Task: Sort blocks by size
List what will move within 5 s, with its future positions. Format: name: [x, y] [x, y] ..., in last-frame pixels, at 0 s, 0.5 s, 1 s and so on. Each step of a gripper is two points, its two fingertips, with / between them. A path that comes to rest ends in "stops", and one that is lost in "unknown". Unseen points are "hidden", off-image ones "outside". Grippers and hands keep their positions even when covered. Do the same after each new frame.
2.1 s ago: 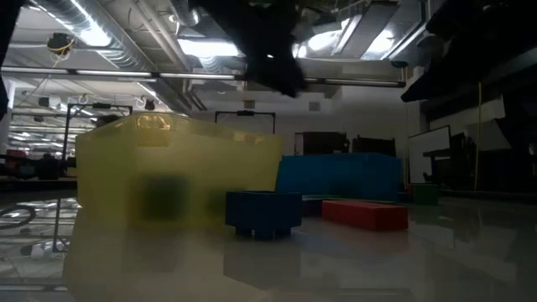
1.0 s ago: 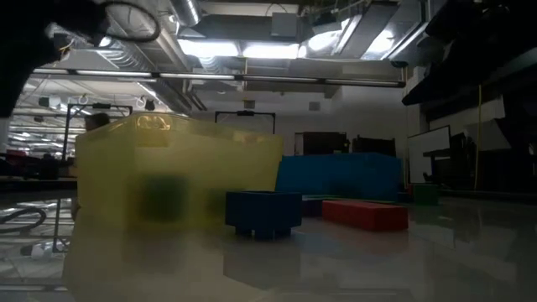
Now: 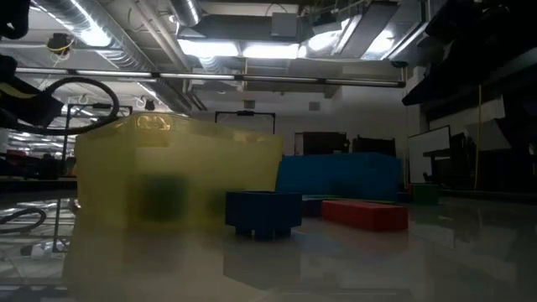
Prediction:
robot's left gripper: outside outside [234, 57]/[236, 52] [316, 96]/[319, 93] [312, 86]/[320, 73] outside outside outside outside outside outside

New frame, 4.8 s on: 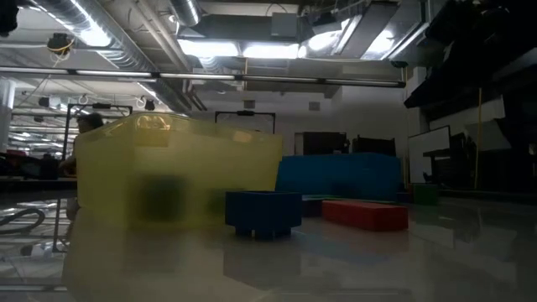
large green block: hidden hidden [71, 34] [319, 65] [315, 137] [318, 141] hidden hidden hidden hidden hidden
robot's left gripper: outside outside [148, 48]/[140, 25] [331, 64]/[336, 59] [322, 127]/[328, 123] [325, 132]/[331, 129] [321, 131]/[334, 123] [319, 116]/[331, 108] [320, 105]/[331, 96] [288, 73]/[296, 60] [249, 91]/[260, 83]
robot's right gripper: [410, 102]/[403, 109] [410, 102]/[403, 109] [407, 101]/[401, 108] [405, 106]/[402, 109] [426, 137]/[424, 138] [419, 151]/[425, 151] [397, 158]/[404, 160] [390, 184]/[397, 184] [386, 192]/[391, 192] [378, 175]/[379, 176] [363, 159]/[364, 160]

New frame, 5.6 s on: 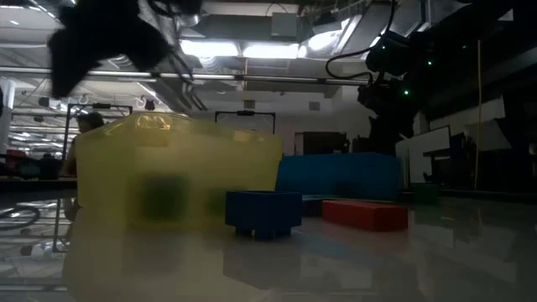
robot's left gripper: [52, 99]/[59, 96] outside outside outside outside [124, 88]/[138, 67] [175, 114]/[194, 96] [209, 138]/[225, 135] [195, 154]/[208, 155] [185, 177]/[197, 179] [187, 185]/[197, 188]

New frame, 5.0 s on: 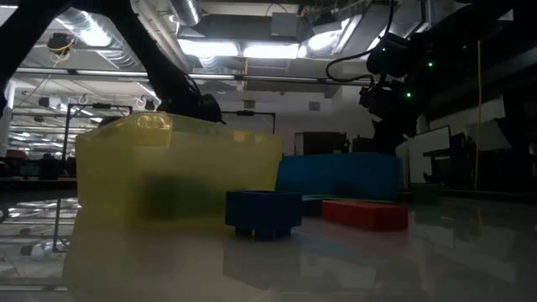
robot's left gripper: [187, 185]/[197, 188] [201, 171]/[208, 170] [204, 119]/[207, 108] [199, 112]/[200, 98] [88, 108]/[103, 86] outside outside outside outside outside [86, 109]/[101, 98]
robot's right gripper: [367, 162]/[369, 163] [369, 163]/[370, 163] [377, 168]/[378, 168] [377, 168]/[378, 168] [374, 142]/[375, 143] [374, 141]/[375, 142] [374, 142]/[376, 142] stops

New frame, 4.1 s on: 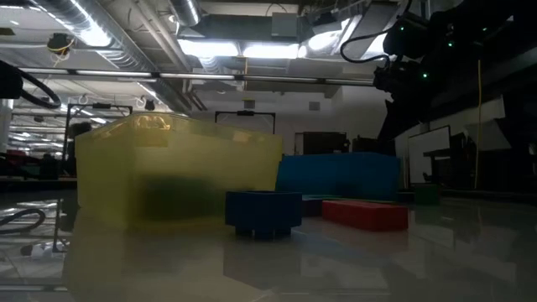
robot's left gripper: outside outside [129, 104]/[141, 93] [178, 113]/[191, 89] outside outside outside outside outside [5, 136]/[6, 110] outside

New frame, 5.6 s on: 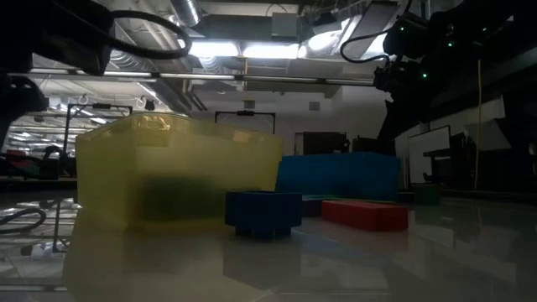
small green studded block: hidden hidden hidden [199, 108] [212, 99] [216, 92] [213, 92] hidden hidden hidden hidden
robot's left gripper: outside outside [157, 80]/[164, 65] [188, 123]/[201, 113] [209, 112]/[225, 97] [211, 109]/[228, 92] [211, 107]/[228, 90] [205, 83]/[220, 62] [187, 72]/[197, 52] [166, 91]/[169, 79] [158, 96]/[160, 86]
robot's right gripper: [378, 144]/[379, 145] [378, 144]/[379, 145] [378, 144]/[379, 145] [360, 127]/[361, 129] [305, 34]/[303, 39] [250, 22]/[248, 29] [216, 81]/[215, 86] [233, 103]/[232, 106] [287, 103]/[284, 107] [332, 110]/[326, 125] [337, 162]/[350, 178]

